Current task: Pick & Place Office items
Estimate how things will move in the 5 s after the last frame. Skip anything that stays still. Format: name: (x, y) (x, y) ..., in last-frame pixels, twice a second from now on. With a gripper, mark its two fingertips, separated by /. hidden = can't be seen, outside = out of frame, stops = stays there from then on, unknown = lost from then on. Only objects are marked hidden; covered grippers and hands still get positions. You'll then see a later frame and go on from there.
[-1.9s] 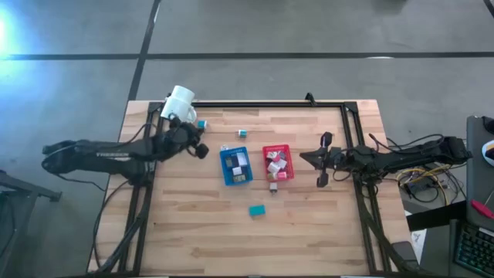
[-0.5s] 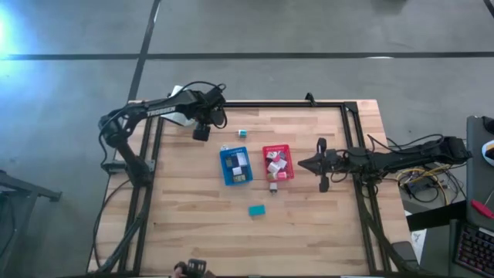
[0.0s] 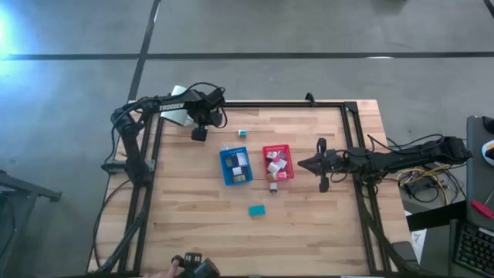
small teal and white box: hidden hidden hidden (217, 124) (209, 133) (209, 136) (241, 144) (273, 158) (280, 166) stops
robot's left gripper: (205, 119)/(202, 132) (203, 122)/(201, 133) (204, 128)/(203, 134) (220, 125)/(220, 132) (210, 131)/(211, 138) (210, 135)/(211, 142) (244, 142)/(245, 150) (276, 154)/(276, 161) (282, 165)/(281, 172) (282, 161)/(282, 173) (272, 150)/(271, 169)

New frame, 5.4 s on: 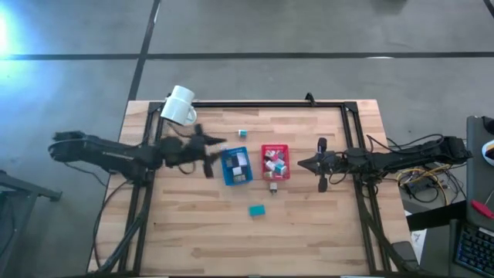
robot's left gripper: (228, 141)/(231, 151) (214, 149)/(215, 150) (214, 152)/(214, 152) (213, 151)/(213, 151) (212, 148)/(212, 148) stops
robot's right gripper: (297, 163)/(297, 163) (298, 157)/(298, 157) (298, 157)/(298, 157) (294, 160)/(294, 160) (289, 162)/(289, 162) (296, 162)/(296, 162) (296, 157)/(296, 157) (296, 157)/(296, 157) (295, 158)/(295, 158) (295, 155)/(295, 155) (279, 164)/(279, 164)

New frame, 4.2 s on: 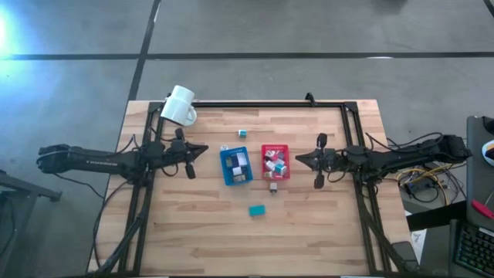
teal rectangular box: (257, 210) (257, 210) (257, 210) (257, 210) (257, 210) (257, 210) (254, 207) (264, 196) (293, 173) (313, 158) (313, 157)
robot's right gripper: (295, 157)/(295, 157) (290, 159)/(290, 159) (272, 173)/(272, 173) (256, 208)/(255, 199) (256, 217)/(253, 202) (259, 217)/(256, 204) (261, 217)/(259, 210) (259, 195)/(257, 186) (298, 173)/(297, 165) (312, 165)/(312, 157) (311, 164)/(312, 156)

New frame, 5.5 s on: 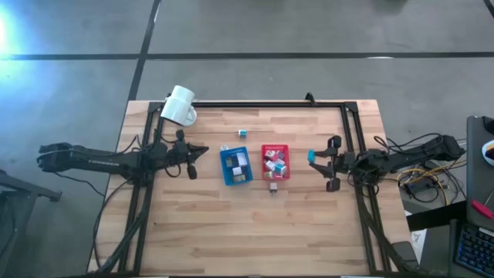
teal rectangular box: (311, 156) (310, 156) (308, 156) (302, 158) (296, 160) (285, 164) (272, 166) (263, 170) (252, 171) (244, 171) (238, 171)
robot's right gripper: (310, 163)/(310, 155) (310, 162)/(310, 154) (307, 163)/(307, 155) (301, 165)/(302, 157) (295, 167)/(296, 158) (285, 169)/(286, 161) (272, 173)/(272, 165) (262, 174)/(263, 166) (254, 174)/(255, 166) (237, 175)/(237, 168) (235, 176)/(236, 168)

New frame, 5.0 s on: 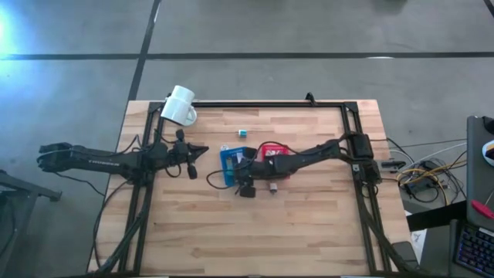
robot's left gripper: (208, 148)/(209, 149) (208, 148)/(209, 148) (208, 148)/(209, 148) (208, 148)/(209, 148) (208, 147)/(208, 147) (208, 147)/(208, 148) (205, 142)/(205, 143) (217, 142)/(217, 143) (225, 145)/(225, 145) (228, 151)/(228, 151) (226, 151)/(226, 151)
robot's right gripper: (235, 176)/(236, 168) (237, 176)/(237, 166) (250, 170)/(251, 158) (293, 159)/(294, 153) (308, 157)/(308, 157) (309, 161)/(309, 161) stops

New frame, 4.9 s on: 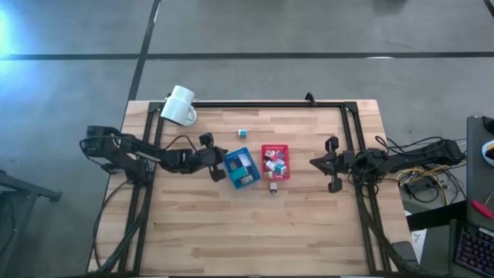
teal rectangular box: (239, 173) (239, 173) (239, 173) (239, 173) (239, 174) (240, 174) (242, 178) (244, 182) (246, 186) stops
blue basket: (241, 168) (241, 168) (241, 168) (241, 168) (242, 169) (243, 169) (245, 172) (246, 177) (248, 181) stops
robot's left gripper: (228, 151)/(228, 151) (219, 155)/(219, 155) (224, 162)/(224, 162) (227, 154)/(227, 154) (229, 148)/(229, 148) (229, 157)/(229, 157) (233, 170)/(233, 170) (234, 159)/(234, 159) (234, 150)/(234, 150) (234, 141)/(235, 145) (233, 139)/(234, 154)

